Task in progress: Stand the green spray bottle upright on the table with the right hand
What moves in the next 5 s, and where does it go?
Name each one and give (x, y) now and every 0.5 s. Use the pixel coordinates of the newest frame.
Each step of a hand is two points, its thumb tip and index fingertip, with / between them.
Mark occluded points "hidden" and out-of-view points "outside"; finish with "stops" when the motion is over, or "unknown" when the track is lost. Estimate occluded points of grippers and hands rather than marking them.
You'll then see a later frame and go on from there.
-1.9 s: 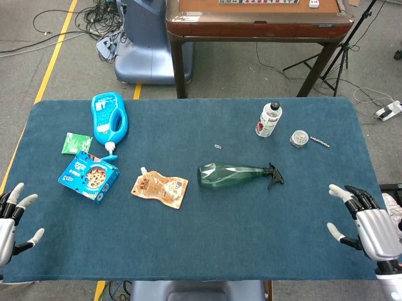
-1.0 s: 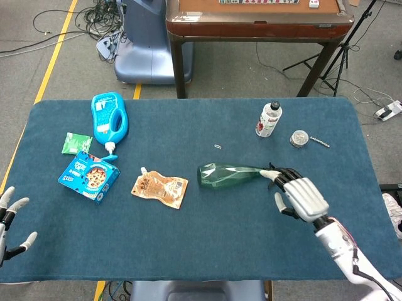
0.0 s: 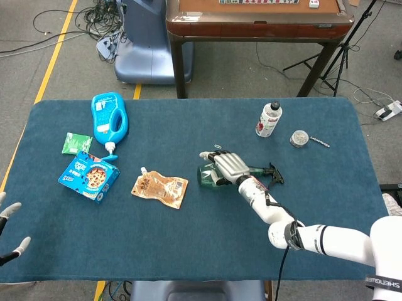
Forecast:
green spray bottle: (236, 175) (239, 176) (233, 183) (244, 194) (234, 191) (237, 191) (232, 192) (228, 193) (217, 197) (214, 198) (214, 199)
right robot hand: (212, 172)/(200, 155) (211, 177)/(199, 162) (219, 197)/(207, 191) (239, 215)/(227, 210) (257, 217)/(242, 193) (263, 196)/(251, 177) (252, 179)/(238, 163) (235, 176)/(222, 162) (216, 182)/(202, 165) (210, 199)/(195, 167) (204, 224)/(184, 191)

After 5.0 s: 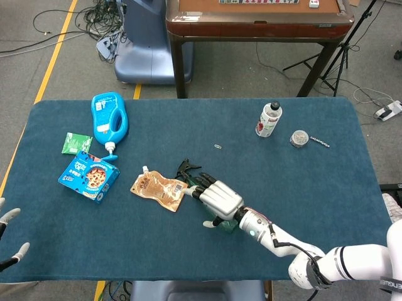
green spray bottle: (214, 199) (214, 199) (232, 186) (241, 174) (241, 176) (241, 177) (238, 185) (237, 188) stops
left robot hand: (28, 244)/(19, 210) (30, 243)/(22, 209) (31, 243)/(23, 209) (31, 243)/(23, 209) (31, 244)/(22, 210) (27, 246)/(19, 213) (26, 246)/(17, 213) (26, 246)/(16, 213) (23, 248)/(13, 214) stops
right robot hand: (204, 224)/(184, 191) (221, 246)/(202, 224) (250, 226)/(234, 204) (259, 204)/(247, 181) (229, 190)/(218, 171) (230, 174)/(220, 162) (223, 180)/(212, 170) (214, 196)/(202, 172) (218, 206)/(203, 179) (224, 204)/(211, 179) (224, 202)/(214, 182)

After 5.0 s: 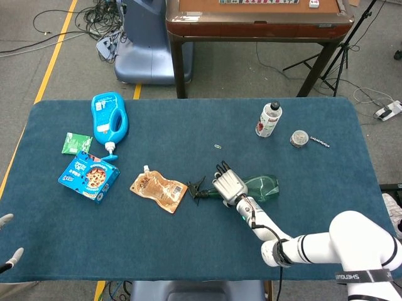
green spray bottle: (238, 189) (230, 177) (219, 177) (218, 175) (220, 176) (224, 183) (225, 189) (221, 192) (221, 189) stops
left robot hand: (22, 249)/(13, 216) (22, 248)/(12, 215) (23, 247)/(13, 213) (26, 247)/(17, 213) (29, 247)/(21, 213) (30, 247)/(22, 214) (30, 247)/(23, 213) stops
right robot hand: (224, 202)/(214, 182) (220, 195)/(209, 177) (214, 189)/(205, 171) (214, 186)/(208, 167) (219, 185)/(211, 166) (223, 188)/(216, 167) (225, 193)/(218, 168) (223, 196)/(215, 169) (222, 198)/(212, 163) (223, 199)/(217, 154) (229, 200)/(224, 154)

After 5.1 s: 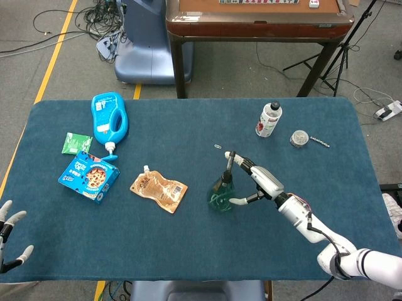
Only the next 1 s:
right robot hand: (230, 200)/(226, 154) (256, 203)/(252, 159) (308, 203)/(312, 161)

